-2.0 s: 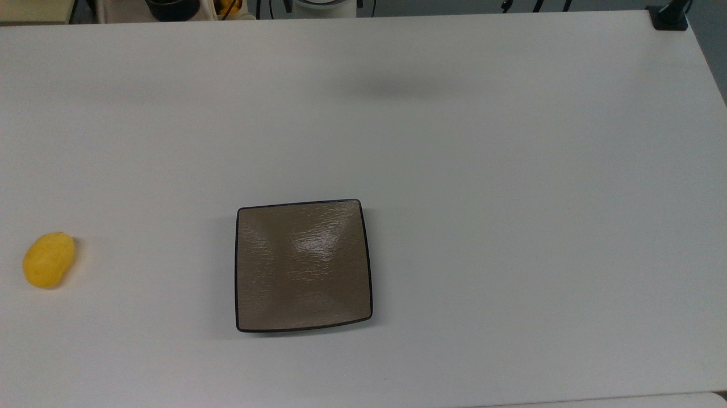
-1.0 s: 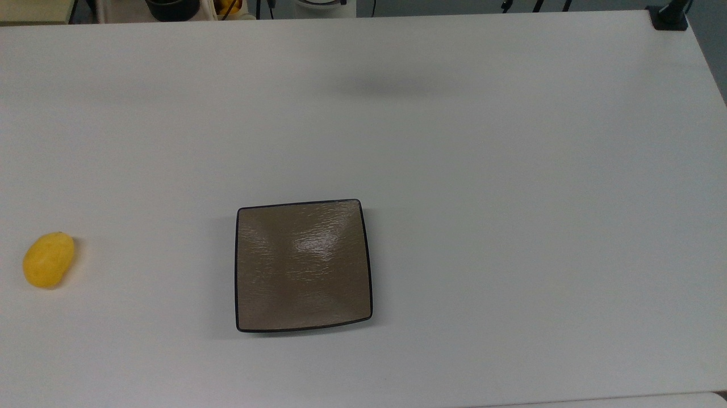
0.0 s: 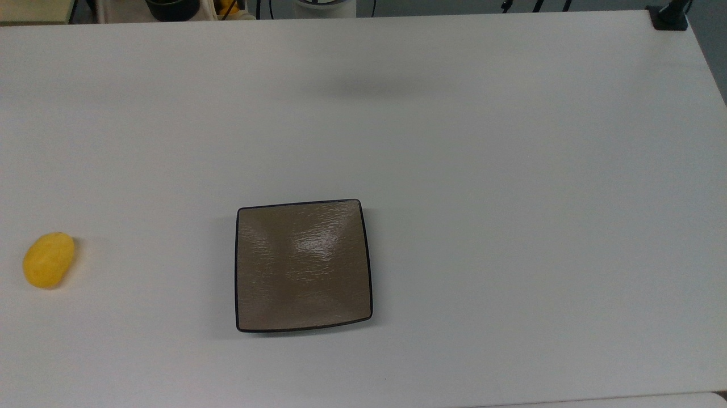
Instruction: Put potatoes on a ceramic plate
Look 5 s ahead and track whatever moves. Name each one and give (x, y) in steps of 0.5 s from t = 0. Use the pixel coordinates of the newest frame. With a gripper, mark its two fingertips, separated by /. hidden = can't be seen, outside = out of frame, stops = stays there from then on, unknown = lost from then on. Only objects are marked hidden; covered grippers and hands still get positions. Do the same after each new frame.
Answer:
gripper: (245, 7)/(310, 1) (219, 17)/(286, 14) (143, 45)/(213, 49) (80, 85)/(147, 95) (31, 128)/(94, 143) (11, 168)/(70, 186) (11, 206)/(65, 224) (19, 235)/(70, 254) (15, 246)/(66, 266) (25, 254)/(64, 269) (26, 258)/(58, 272)

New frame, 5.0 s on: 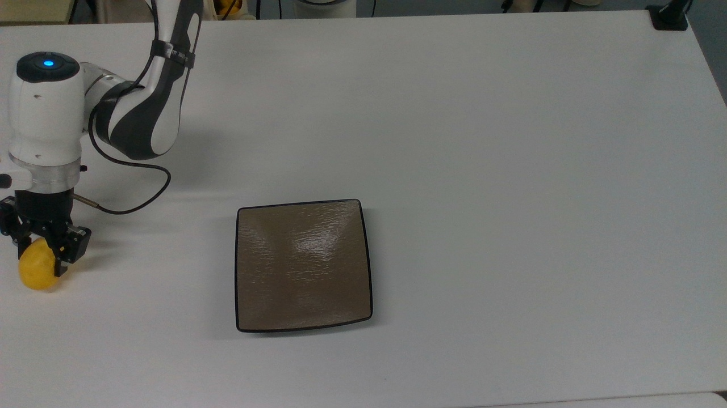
yellow potato: (40, 263) (25, 251) (91, 217) (177, 211) (253, 232) (296, 254) (310, 265) stops
gripper: (26, 258)/(59, 272) (9, 249)/(45, 263) (63, 206)/(105, 216) (169, 206)/(211, 212) (234, 233)/(275, 235) (275, 257)/(314, 257) (292, 270)/(328, 269) (278, 269)/(328, 268) (256, 254)/(314, 254) (238, 154)/(301, 155) (234, 29)/(298, 35)

